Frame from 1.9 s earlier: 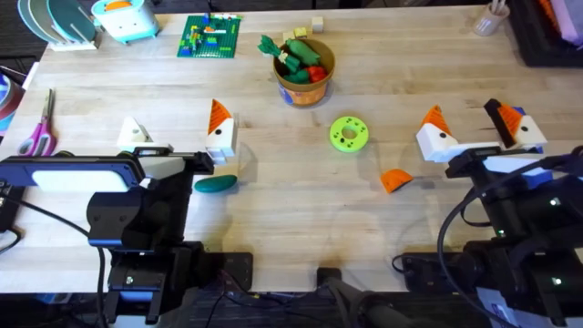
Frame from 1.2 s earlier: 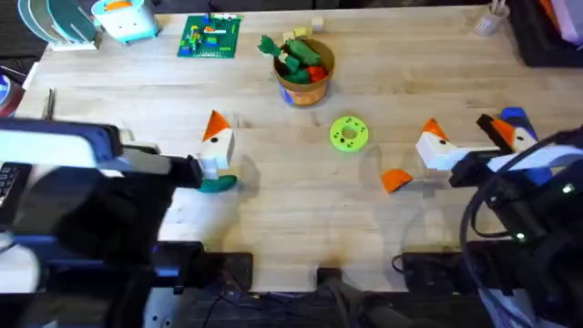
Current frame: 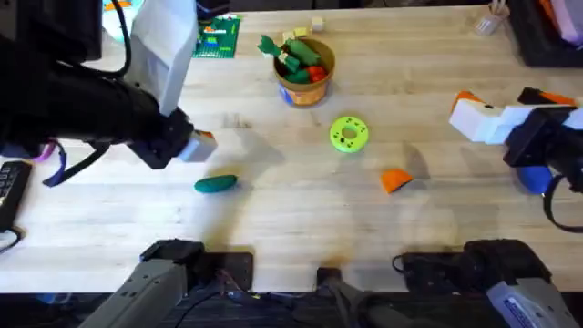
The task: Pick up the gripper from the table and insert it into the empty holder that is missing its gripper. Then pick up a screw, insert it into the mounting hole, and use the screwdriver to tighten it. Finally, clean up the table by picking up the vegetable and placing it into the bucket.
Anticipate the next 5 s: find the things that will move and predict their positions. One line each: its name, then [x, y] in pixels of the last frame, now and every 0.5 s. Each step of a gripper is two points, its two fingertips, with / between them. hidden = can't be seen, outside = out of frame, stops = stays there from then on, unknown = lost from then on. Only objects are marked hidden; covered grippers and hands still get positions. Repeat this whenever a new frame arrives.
left gripper: [164, 117]/[211, 133] [214, 64]/[281, 87] [244, 56]/[313, 107] [274, 48]/[345, 127] [262, 96]/[332, 157] [254, 125]/[323, 175] stops
right gripper: [463, 91]/[523, 90] [449, 125]/[507, 124] [445, 153]/[492, 147] [441, 181]/[477, 170] [441, 181]/[477, 170] [441, 181]/[477, 170] [436, 176]/[473, 167] [425, 164]/[461, 157] [404, 167]/[438, 158] [385, 185]/[411, 166] [388, 188]/[405, 165]

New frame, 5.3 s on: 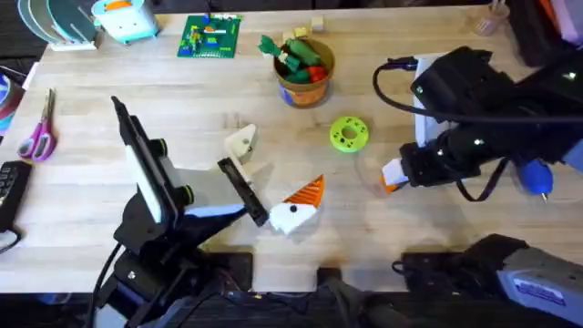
orange gripper finger: [395, 180] [396, 172] [365, 140] [325, 131] [298, 143] [290, 144] [281, 146] [275, 147] stops
left gripper: [254, 125]/[323, 175] [254, 125]/[323, 175] [254, 125]/[323, 175] [259, 128]/[326, 182] [266, 131]/[330, 190] [265, 131]/[329, 190] [264, 130]/[329, 190] [265, 131]/[329, 190] [266, 132]/[329, 190] [286, 138]/[330, 191] [300, 141]/[331, 192]
right gripper: [391, 186]/[404, 168] [394, 176]/[400, 167] [362, 143]/[366, 135] [321, 131]/[326, 130] [294, 139]/[301, 148] [286, 140]/[293, 149] [278, 142]/[285, 151] [274, 142]/[281, 151] [272, 141]/[279, 151] [273, 135]/[282, 150] [277, 128]/[289, 149]

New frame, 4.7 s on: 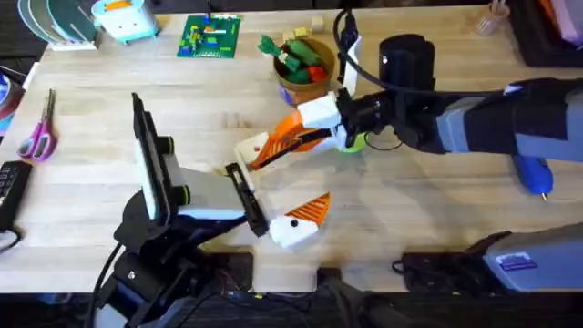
orange gripper finger: [271, 150] [272, 150] [270, 148] [268, 147] [261, 145] [257, 144] [257, 144] [260, 145] [268, 147] stops
left gripper: [299, 141]/[331, 192] [301, 141]/[331, 192] [295, 136]/[328, 186] [293, 136]/[328, 185] [285, 131]/[323, 174] [280, 128]/[320, 168] [280, 128]/[321, 168] [284, 131]/[323, 174] [293, 136]/[327, 182] stops
right gripper: [275, 131]/[284, 149] [278, 127]/[291, 149] [284, 125]/[291, 142] [277, 135]/[283, 146] [270, 133]/[276, 143] [265, 131]/[272, 142] [264, 131]/[272, 142] [264, 132]/[273, 143] [267, 129]/[277, 144] [282, 132]/[293, 142] [306, 137]/[320, 140]

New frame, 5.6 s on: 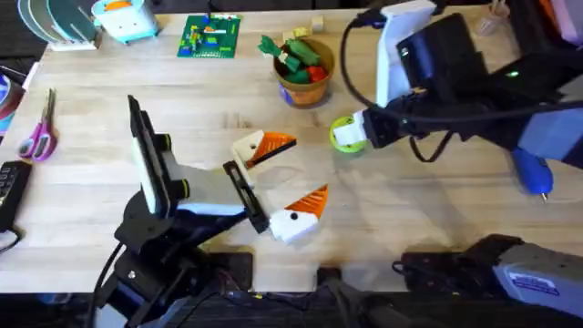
right gripper: [335, 144]/[351, 138] [340, 149]/[353, 141] [344, 148]/[352, 143] [346, 145]/[350, 142] [345, 134]/[350, 132] [333, 116]/[337, 114] [263, 127]/[267, 124] [253, 143]/[257, 141] [253, 145]/[258, 142] [252, 147]/[257, 144] [250, 148]/[258, 143]

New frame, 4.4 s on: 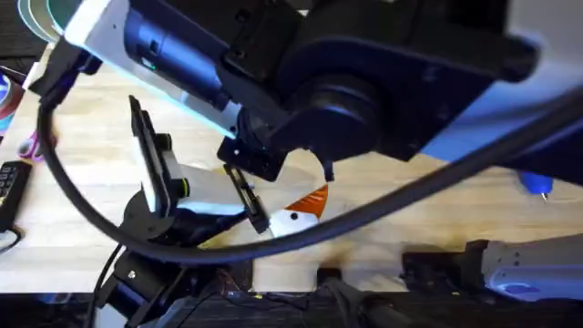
orange gripper finger: hidden hidden hidden hidden [271, 148] [273, 150] [285, 164] stops
small black screw: hidden hidden hidden hidden [253, 146] [255, 149] [265, 165] stops
left gripper: [296, 139]/[328, 184] [296, 139]/[328, 184] [296, 139]/[328, 184] [296, 139]/[328, 184] [296, 139]/[328, 184] [298, 142]/[326, 181] [309, 157]/[315, 165] stops
right gripper: [252, 147]/[257, 144] [250, 148]/[258, 143] [247, 153]/[264, 141] [254, 160]/[288, 133] [309, 145]/[345, 108] [355, 150]/[391, 108] [374, 164]/[401, 127] [382, 132]/[414, 107] [454, 92]/[485, 76] [494, 117]/[526, 105] [491, 134]/[530, 123]

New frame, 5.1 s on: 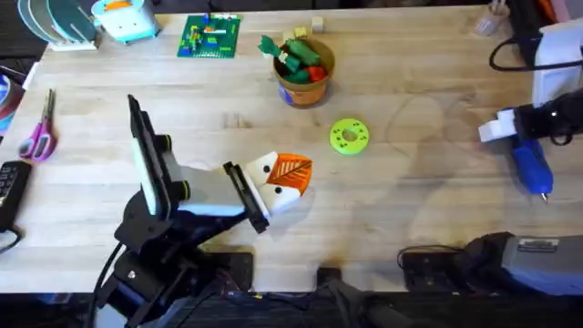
blue electric screwdriver: [527, 152] [527, 152] [526, 153] [526, 153] [528, 153] [542, 138] [539, 114] [518, 90] [498, 67] [422, 60] [337, 50]
right gripper: [489, 137]/[529, 126] [492, 133]/[532, 126] [494, 131]/[529, 124] [495, 129]/[527, 124] [500, 127]/[530, 123] [526, 110]/[556, 110] [538, 83]/[566, 83] [531, 55]/[556, 53] [524, 27]/[547, 23] [428, 31]/[460, 16] [329, 7]/[364, 3]

